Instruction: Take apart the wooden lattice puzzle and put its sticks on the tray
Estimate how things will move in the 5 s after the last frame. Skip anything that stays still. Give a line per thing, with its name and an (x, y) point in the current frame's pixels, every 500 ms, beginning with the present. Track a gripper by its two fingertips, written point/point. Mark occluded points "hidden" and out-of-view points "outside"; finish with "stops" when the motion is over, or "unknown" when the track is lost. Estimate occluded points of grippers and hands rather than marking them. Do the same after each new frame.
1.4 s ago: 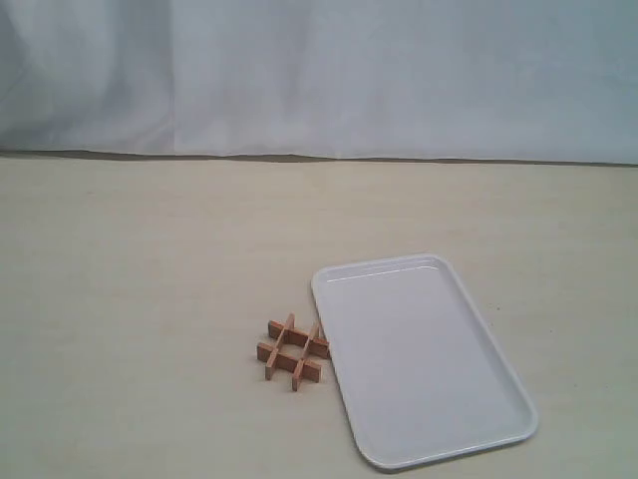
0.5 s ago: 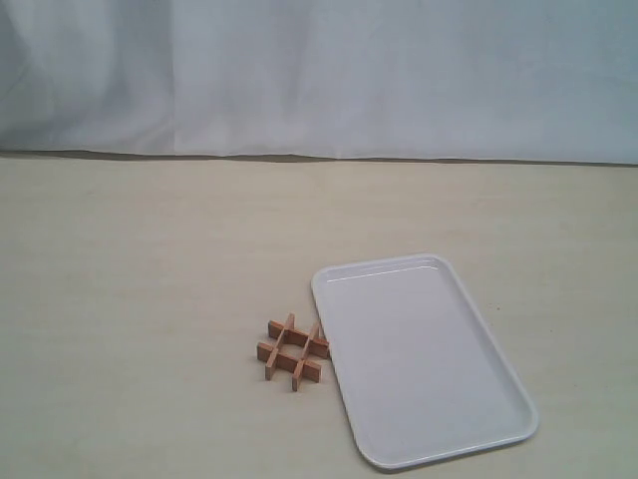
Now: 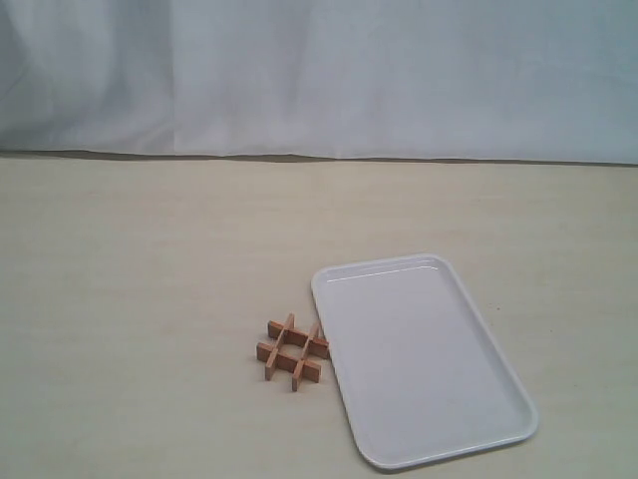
black robot gripper: outside outside outside (263, 326)/(297, 338) (263, 336)/(294, 346) (264, 344)/(292, 353) (265, 345)/(293, 355) (266, 349)/(290, 358) (269, 349)/(290, 357) (276, 350)/(286, 355) (268, 348)/(278, 353)

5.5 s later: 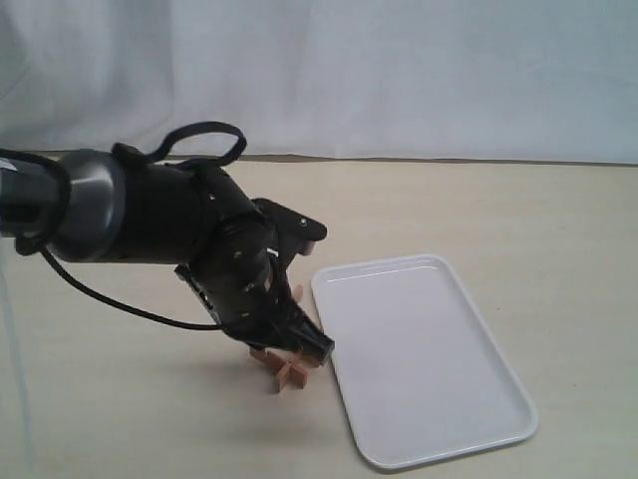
notched wooden stick: (282, 314) (325, 302) (367, 290) (375, 294) stops
black robot gripper: (274, 318)/(284, 323) (317, 306)/(327, 311) (359, 293)/(369, 298) (367, 296)/(378, 301) (359, 277)/(381, 286) (300, 280)/(334, 293) (250, 312)/(285, 327) (247, 338)/(280, 354) (263, 354)/(296, 371) (277, 360)/(310, 377) (277, 361)/(307, 377)

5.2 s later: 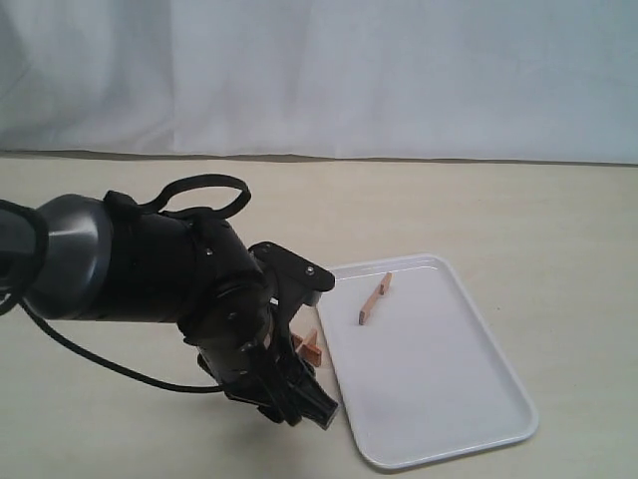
notched wooden stick: (297, 360) (297, 360) (297, 360) (297, 360) (297, 360) (296, 355) (314, 323) (396, 269) hidden hidden (397, 317)
black robot gripper: (275, 361)/(304, 376) (277, 362)/(304, 376) (278, 362)/(304, 376) (280, 363)/(304, 376) (283, 365)/(301, 374) (285, 362)/(295, 367) (303, 330)/(314, 336) (388, 285)/(399, 291) (400, 316)/(410, 321) (388, 317)/(402, 322) (374, 297)/(401, 307)

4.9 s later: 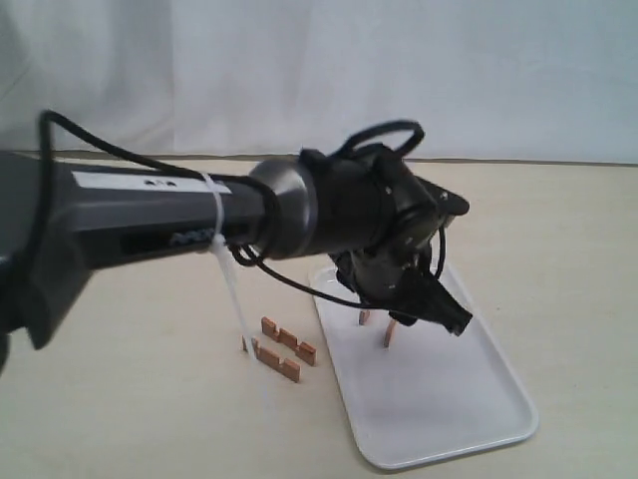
notched wooden stick: (271, 358) (271, 358) (271, 358) (271, 358) (271, 358) (271, 358) (271, 358) (269, 364) (265, 373) stops
black robot gripper: (383, 294)/(410, 304) (341, 306)/(367, 318) (299, 319)/(324, 331) (271, 337)/(292, 338) (253, 359)/(267, 340) (257, 366)/(271, 347) (259, 369)/(272, 349) (259, 374)/(271, 353) (255, 377)/(268, 356) (244, 374)/(258, 352) (230, 375)/(246, 351)

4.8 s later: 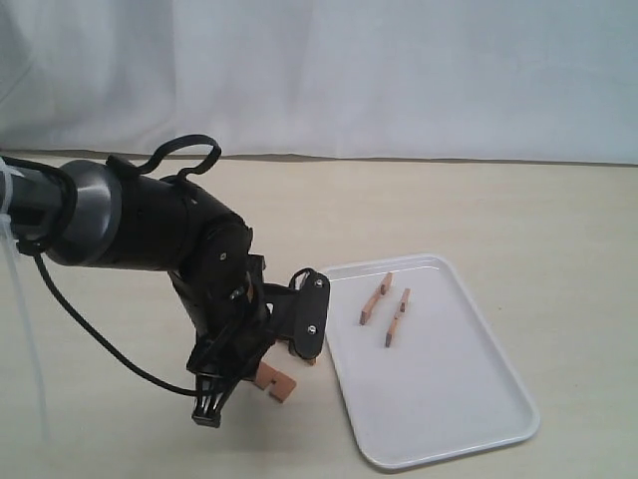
notched wooden stick: (263, 375) (263, 375) (263, 375) (262, 375) (262, 375) (262, 375) (263, 375) (264, 376) (319, 350) (411, 315) (474, 321)
black robot gripper: (230, 373)/(246, 350) (229, 377)/(246, 352) (227, 379)/(244, 353) (228, 378)/(244, 351) (227, 377)/(243, 348) (221, 378)/(236, 343) (227, 379)/(241, 349) (233, 380)/(245, 356) (292, 362)/(294, 339) (386, 338)/(377, 314) (452, 344)/(439, 325)

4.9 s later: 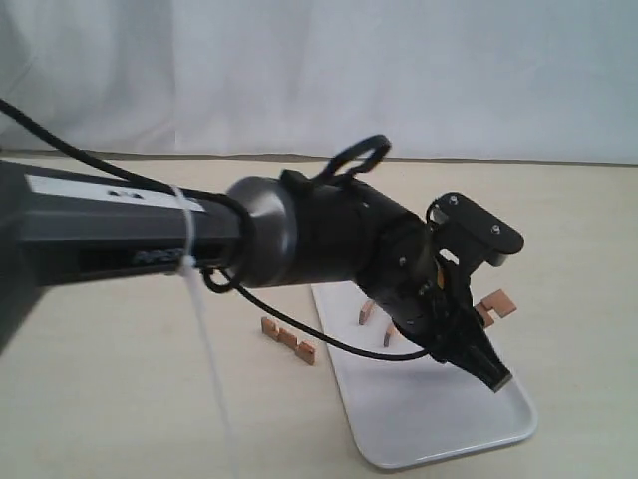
notched wooden stick: (477, 318) (463, 333) (449, 348) (439, 359) stops
notched wooden stick: (288, 340) (288, 340) (288, 340) (288, 340) (288, 340) (288, 340) (287, 342) (292, 335) (363, 329) (391, 360) (419, 390)
black robot gripper: (458, 344)/(445, 325) (430, 345)/(415, 325) (403, 345)/(386, 325) (371, 346)/(355, 324) (321, 349)/(321, 325) (290, 352)/(299, 329) (287, 354)/(295, 336) (294, 343)/(297, 330) (367, 335)/(365, 320) (402, 351)/(396, 334) (437, 368)/(427, 348)

